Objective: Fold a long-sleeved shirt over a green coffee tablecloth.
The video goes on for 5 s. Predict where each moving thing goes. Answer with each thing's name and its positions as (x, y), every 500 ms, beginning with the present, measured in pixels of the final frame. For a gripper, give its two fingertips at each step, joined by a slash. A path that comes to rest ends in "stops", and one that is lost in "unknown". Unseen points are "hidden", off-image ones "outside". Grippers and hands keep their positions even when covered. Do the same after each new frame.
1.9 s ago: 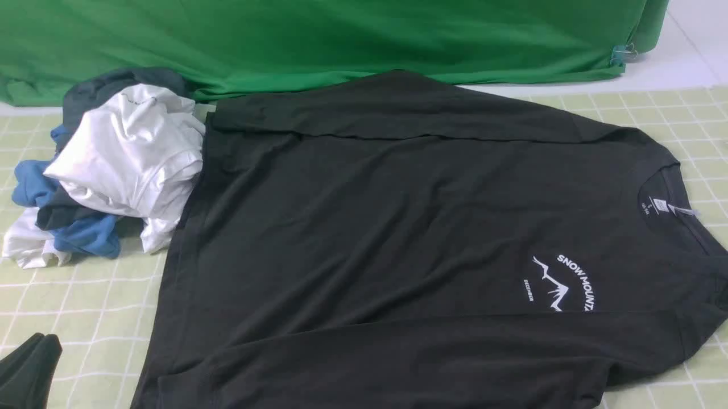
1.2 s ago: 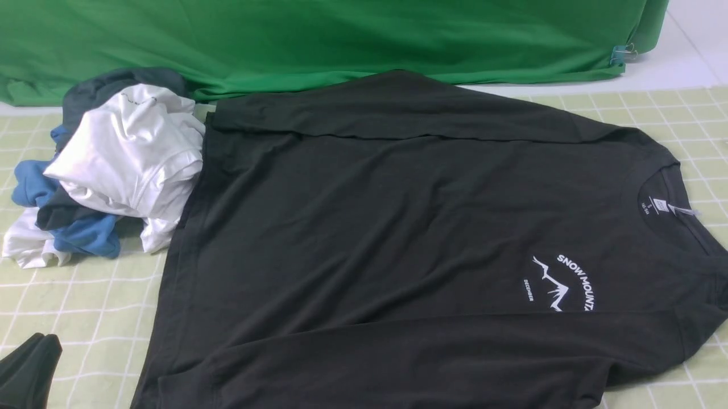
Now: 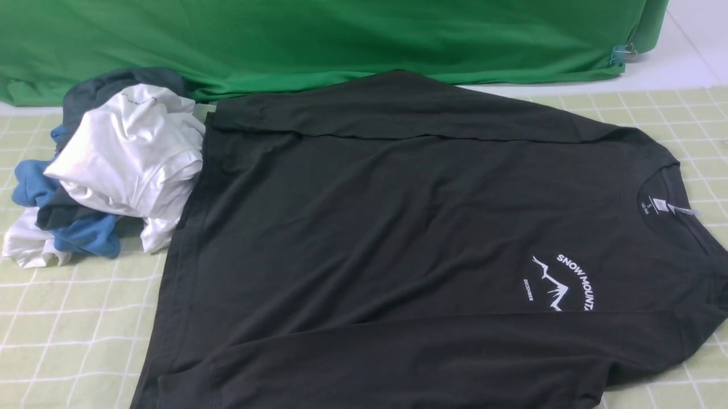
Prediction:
robot's left gripper: outside (138, 387)/(138, 387) outside (160, 375)/(212, 392) (170, 384)/(203, 394) (185, 379)/(185, 379) (185, 232)/(186, 232) (196, 113)/(197, 114) (212, 125)/(215, 126) (194, 142)/(224, 152) (228, 221)/(229, 221)
robot's right gripper: outside outside outside outside outside outside outside outside outside (664, 312)/(668, 308) (574, 350)/(598, 320)

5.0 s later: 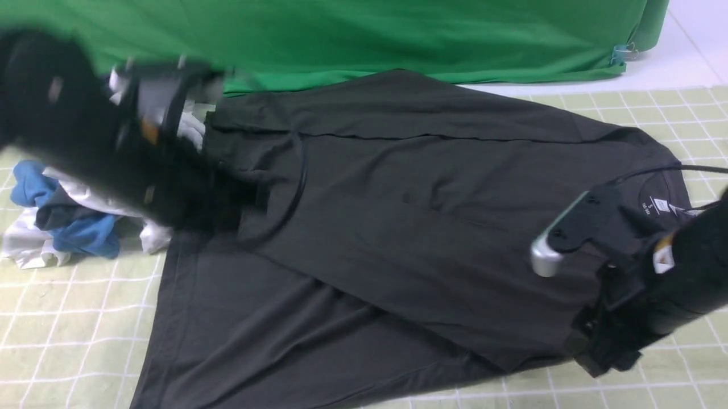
black long-sleeved shirt: (419, 239) (419, 239) (427, 247) (478, 289) (478, 289) (478, 289) (478, 289) (478, 289) (478, 290) (478, 297) (478, 301)
robot's left gripper: (228, 221)/(229, 221) (186, 341)/(186, 341) (182, 344)/(183, 344) (181, 357)/(182, 357) (218, 197)/(219, 197) (264, 152)/(276, 149) (268, 178)/(307, 164) (271, 165)/(278, 161) (269, 123)/(271, 123) (247, 139)/(249, 139) (223, 254)/(225, 254)
robot's right gripper: (574, 350)/(598, 320) (542, 360)/(564, 334) (572, 372)/(574, 370) outside outside outside outside outside (719, 408)/outside outside outside

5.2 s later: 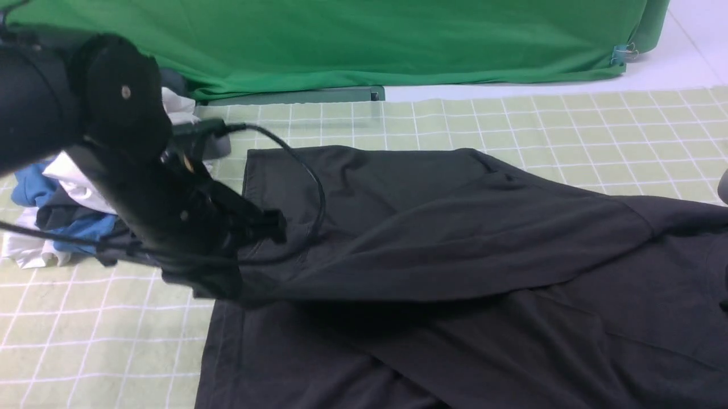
black long-sleeved shirt: (478, 302) (478, 302) (478, 302) (478, 302) (476, 302) (474, 302) (471, 302) (468, 290) (460, 259) (457, 235) (452, 217)
robot's left gripper: (228, 288)/(231, 287) (221, 321)/(250, 319) outside outside outside outside outside outside (185, 256)/(188, 255) (222, 151)/(225, 150) (237, 138)/(239, 137)
robot's right gripper: outside outside outside outside outside outside outside outside (660, 303)/(661, 301) (600, 182)/(601, 181) (559, 153)/(560, 152)

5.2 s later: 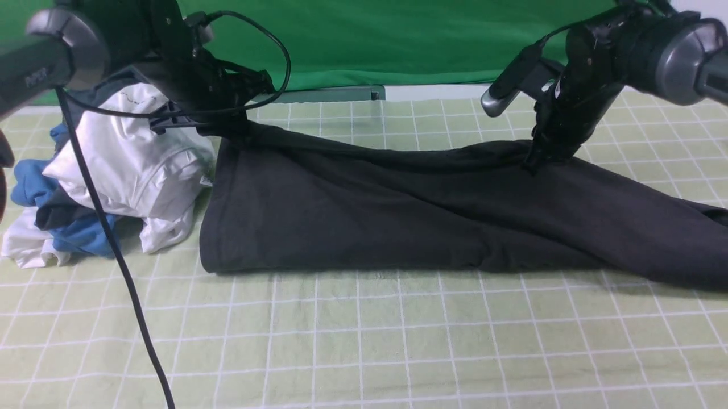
robot's left gripper: (236, 131)/(243, 129) (231, 137)/(251, 131) (345, 173)/(346, 173) (327, 130)/(328, 130) (293, 99)/(294, 99) (272, 238)/(274, 238) (274, 259)/(275, 259) (274, 258)/(275, 258) (273, 259)/(274, 260) (257, 225)/(259, 225) (210, 287)/(212, 287)
robot's right gripper: (545, 154)/(547, 152) (551, 143)/(565, 131) (538, 150)/(538, 150) (517, 147)/(518, 146) (601, 144)/(602, 143) (713, 184)/outside (684, 225)/(708, 225) (723, 197)/(725, 197) outside outside outside

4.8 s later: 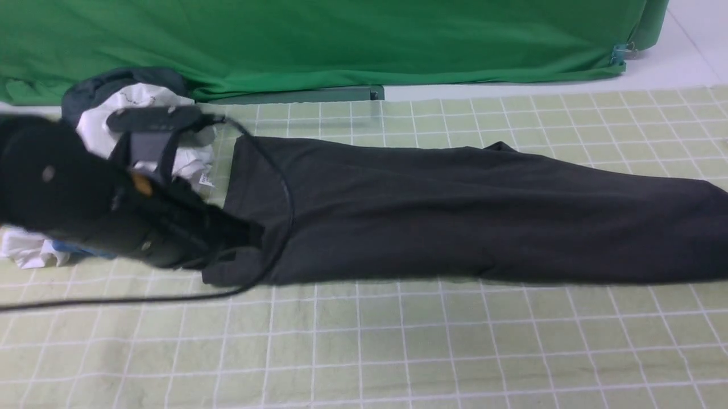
black long-sleeved shirt: (458, 216) (458, 216) (462, 216) (522, 215) (490, 212) (443, 213) (427, 214) stops
robot's left gripper: (226, 250)/(227, 250) (206, 300)/(208, 300) (208, 302)/(210, 302) (208, 303)/(209, 303) (210, 295)/(211, 295) (212, 294)/(213, 294) (212, 291)/(214, 291) (226, 267)/(227, 267) (309, 197)/(310, 197) (325, 253)/(326, 253) (295, 188)/(297, 188)
robot's right gripper: outside (722, 237)/outside outside outside (578, 110)/(582, 110) (357, 172)/(361, 172) (280, 212)/(306, 213) (421, 124)/(423, 123) (553, 188)/(553, 188) (541, 269)/(541, 269) (565, 213)/(566, 213)

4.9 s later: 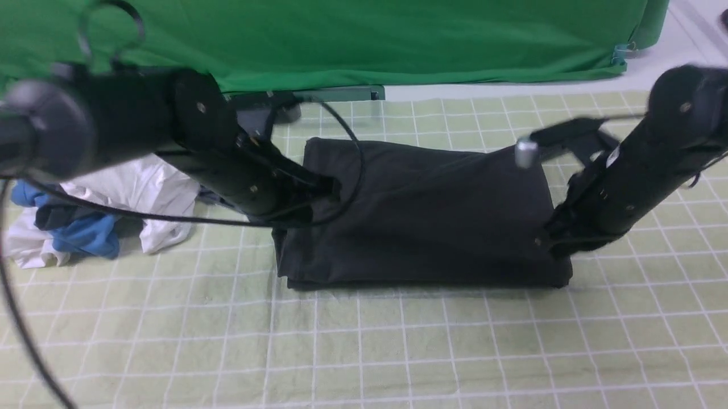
robot's left gripper: (306, 220)/(307, 220) (204, 171)/(206, 171) (96, 321)/(98, 322) (71, 302)/(73, 302) (71, 301)/(72, 302) (27, 285)/(29, 286) (35, 339)/(38, 339) stops
robot's right gripper: (552, 253)/(553, 253) (698, 71)/(698, 71) outside outside outside outside outside outside outside outside outside

